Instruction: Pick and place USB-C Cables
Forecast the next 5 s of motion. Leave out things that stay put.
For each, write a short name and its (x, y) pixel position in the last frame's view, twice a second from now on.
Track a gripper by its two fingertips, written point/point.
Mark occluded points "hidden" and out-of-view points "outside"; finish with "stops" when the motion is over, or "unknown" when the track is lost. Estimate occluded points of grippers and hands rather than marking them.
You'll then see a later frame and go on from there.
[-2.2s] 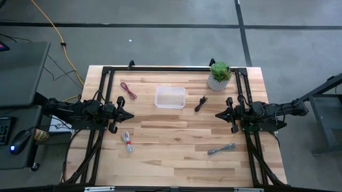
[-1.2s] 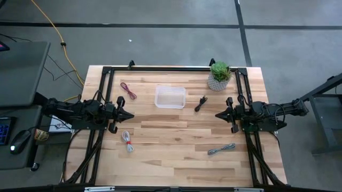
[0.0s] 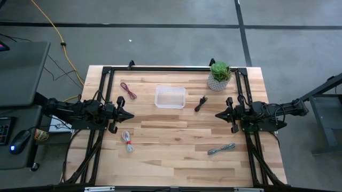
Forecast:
robot's right gripper: (215, 116)/(215, 116) (215, 116)/(215, 116) (215, 116)/(215, 116) (215, 116)/(215, 116) (215, 116)/(215, 116) (215, 116)/(215, 116) (215, 115)/(215, 115) (215, 114)/(215, 114) (215, 114)/(215, 108) (220, 106)/(220, 98) (206, 96)/(211, 90)

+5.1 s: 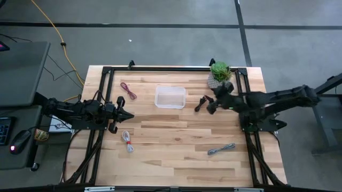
black coiled cable: (201, 103) hidden hidden hidden hidden hidden hidden (206, 98) (196, 93) (182, 89) (171, 89)
robot's right gripper: (205, 96)/(211, 90) (207, 105)/(206, 97) (203, 108)/(201, 101) (202, 108)/(199, 101) (202, 107)/(199, 102) (201, 105)/(201, 104) (211, 101)/(211, 101) (206, 98)/(206, 98) (198, 96)/(198, 96) (178, 88)/(178, 88) (168, 90)/(168, 90)

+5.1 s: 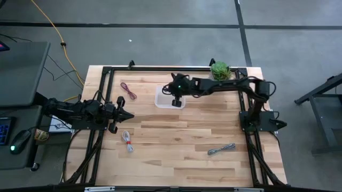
black coiled cable: (169, 90) hidden hidden (173, 96) stops
robot's right gripper: (170, 91)/(170, 91) (176, 93)/(176, 93) (173, 94)/(173, 94) (172, 97)/(172, 97) (175, 94)/(175, 94) (175, 96)/(175, 95) (174, 97)/(175, 93) (179, 95)/(180, 88) (195, 101)/(197, 95) (201, 93)/(203, 86) (200, 93)/(202, 86)

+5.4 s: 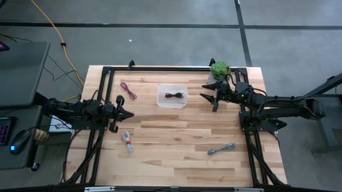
maroon coiled cable: (128, 91) (128, 91) hidden hidden hidden hidden hidden (131, 89) (151, 80) hidden hidden
robot's left gripper: (134, 115)/(134, 115) (131, 105)/(131, 106) (136, 92)/(138, 97) (133, 89)/(134, 96) (132, 94)/(130, 100) (134, 92)/(131, 98) (132, 95)/(131, 98) (135, 91)/(135, 91) (157, 77)/(157, 77) (170, 84)/(170, 84) (176, 100)/(176, 100)

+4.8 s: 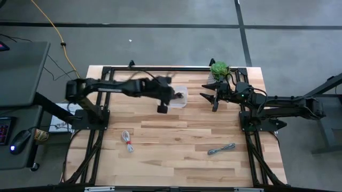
robot's left gripper: (176, 98)/(176, 98) (174, 100)/(174, 100) (173, 97)/(173, 97) (173, 96)/(173, 98) (173, 93)/(172, 99) (175, 88)/(175, 94) (169, 87)/(169, 94) (150, 92)/(150, 99) stops

